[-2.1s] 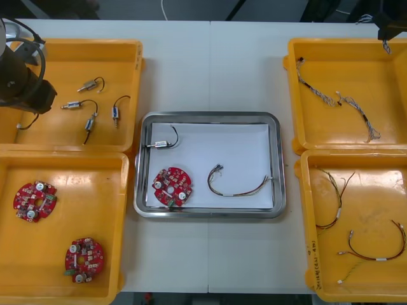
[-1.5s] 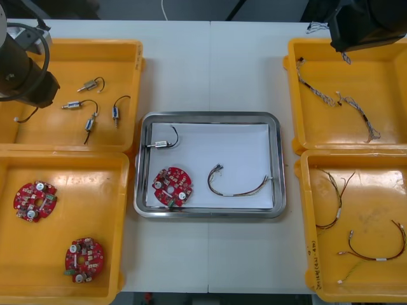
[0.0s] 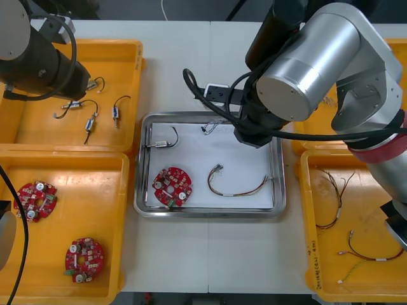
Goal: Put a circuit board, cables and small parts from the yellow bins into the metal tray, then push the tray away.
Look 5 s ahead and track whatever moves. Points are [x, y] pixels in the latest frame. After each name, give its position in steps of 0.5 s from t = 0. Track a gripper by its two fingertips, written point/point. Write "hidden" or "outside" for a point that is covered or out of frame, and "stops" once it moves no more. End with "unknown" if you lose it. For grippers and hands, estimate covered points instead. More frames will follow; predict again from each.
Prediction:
black and white twisted cable: [230, 132] [229, 143] [229, 150] stops
small silver solenoid with black wire: [71, 99] [72, 99] [72, 99] [72, 99] [75, 100] [93, 107] [134, 119] [163, 129] [174, 138] [178, 141] [179, 143]
robot's left gripper: [76, 93]/[69, 92] [76, 93]/[70, 92] [77, 92]/[70, 91] [77, 92]/[70, 91] [79, 93]/[72, 92] [97, 102]/[91, 100] [142, 112]/[136, 110] [174, 126]/[168, 124] [184, 137]/[178, 135] [185, 143]/[180, 141] [191, 144]/[179, 139]
robot's right gripper: [245, 126]/[245, 125] [245, 134]/[245, 134] [244, 148]/[244, 148] [243, 157]/[246, 138] [247, 155]/[249, 136] [271, 153]/[278, 135] [285, 118]/[301, 107] [319, 107]/[339, 102] [355, 115]/[377, 113] [377, 132]/[400, 131] [385, 141]/outside

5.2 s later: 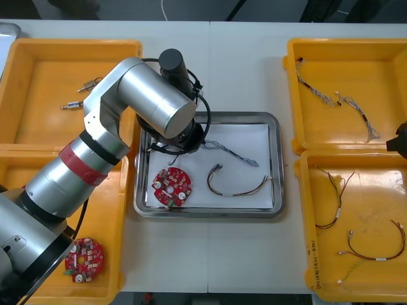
robot's left gripper: [193, 145]/[176, 138] [188, 144]/[170, 136] [168, 128]/[147, 121] [126, 110]/[104, 105] [78, 112]/[54, 109] [38, 131]/[13, 130] [15, 147]/outside [21, 162]/outside stops
robot's right gripper: [388, 148]/outside [391, 149]/outside [392, 149]/outside [392, 151]/outside [395, 152]/outside [394, 152]/outside [374, 150]/[396, 148] [327, 141]/[347, 134] [285, 148]/[301, 135] [251, 162]/[263, 144] [212, 175]/[221, 155]

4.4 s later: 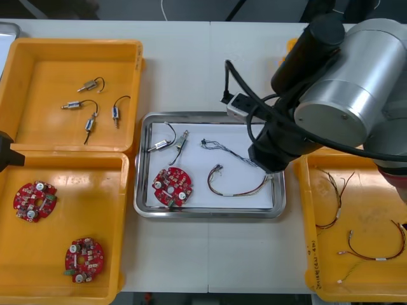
metal tray with white liner: [210, 165] [210, 165] [210, 165] [210, 165] [210, 165] [210, 165] [210, 165] [210, 165] [209, 164] [208, 163] [212, 151]
black and white twisted cable: [230, 152] [230, 152] [230, 152] [230, 152] [230, 152] [230, 152] [230, 152] [230, 152] [229, 152] [227, 152] [231, 140]
small silver solenoid with black wire: [180, 144] [180, 144] [180, 144] [180, 144] [180, 144] [180, 144] [180, 144] [180, 144] [179, 145] [177, 146] [182, 135]
small silver solenoid with black wire: [163, 142] [163, 142] [163, 142] [163, 142] [163, 142] [163, 142] [163, 142] [163, 142] [163, 142] [160, 144] [165, 133]
round red circuit board: [172, 187] [172, 187] [172, 187] [172, 187] [172, 187] [172, 187] [172, 187] [172, 187] [172, 187] [170, 188] [176, 176]
robot's right gripper: [258, 160]/[271, 142] [217, 171]/[227, 151] [214, 195]/[216, 173] [219, 215]/[217, 192] [214, 219]/[213, 197] [216, 228]/[215, 206] [210, 226]/[209, 205] [214, 228]/[213, 207] [212, 221]/[212, 214] [212, 218]/[212, 212] [219, 201]/[219, 195]

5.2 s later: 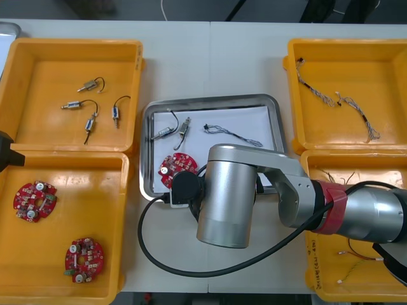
metal tray with white liner: [214, 146] [216, 133] [220, 122] [221, 112] [221, 102] [219, 93] [215, 87] [216, 78] [217, 68] [218, 63] [218, 60]
black and white twisted cable: [233, 135] [234, 122] [239, 112] [239, 103] [241, 93] [238, 85] [234, 79] [234, 70] [234, 61] [235, 56] [236, 53]
small silver solenoid with black wire: [183, 130] [186, 118] [192, 107] [194, 97] [197, 86] [195, 78] [191, 73] [191, 65] [191, 57] [192, 52] [193, 48]
small silver solenoid with black wire: [167, 129] [169, 117] [175, 104] [178, 93] [182, 82] [180, 74] [176, 70] [176, 62] [176, 53] [177, 49] [178, 45]
round red circuit board: [178, 171] [181, 157] [185, 144] [185, 132] [187, 119] [186, 111] [182, 105] [182, 97] [184, 88] [185, 83] [187, 80]
curved red and black cable: hidden [243, 149] [246, 140] [246, 130] [247, 119] [245, 110] [240, 104] [241, 95] [242, 85] [243, 79] [244, 75]
robot's right gripper: [221, 197]/[220, 191] [223, 182]/[222, 177] [226, 168]/[226, 163] [224, 159]/[225, 154] [226, 146]/[226, 141] [224, 137]/[225, 132] [219, 131]/[219, 126] [220, 120]/[221, 115] [221, 108]/[221, 104] [223, 100]/[223, 96] [223, 99]/[223, 94]

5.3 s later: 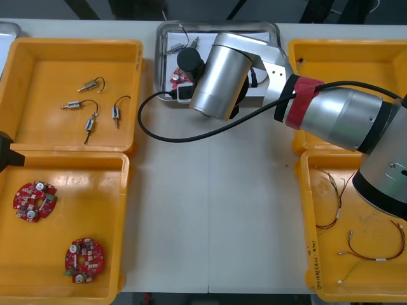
robot's right gripper: [223, 106]/[222, 87] [230, 107]/[230, 88] [233, 103]/[234, 82] [254, 111]/[260, 90] [273, 96]/[290, 81] [319, 104]/[340, 95] [359, 127]/[382, 122] [373, 140]/[396, 137] [384, 139]/[403, 136] [396, 135]/outside [403, 134]/outside

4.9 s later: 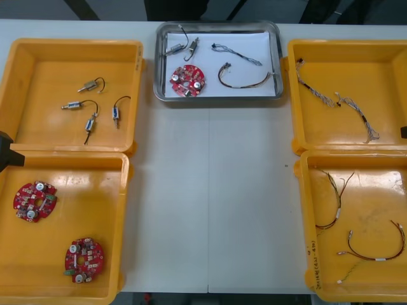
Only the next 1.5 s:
robot's right gripper: [403, 133]/outside [400, 143]/outside [396, 153]/outside [397, 156]/outside

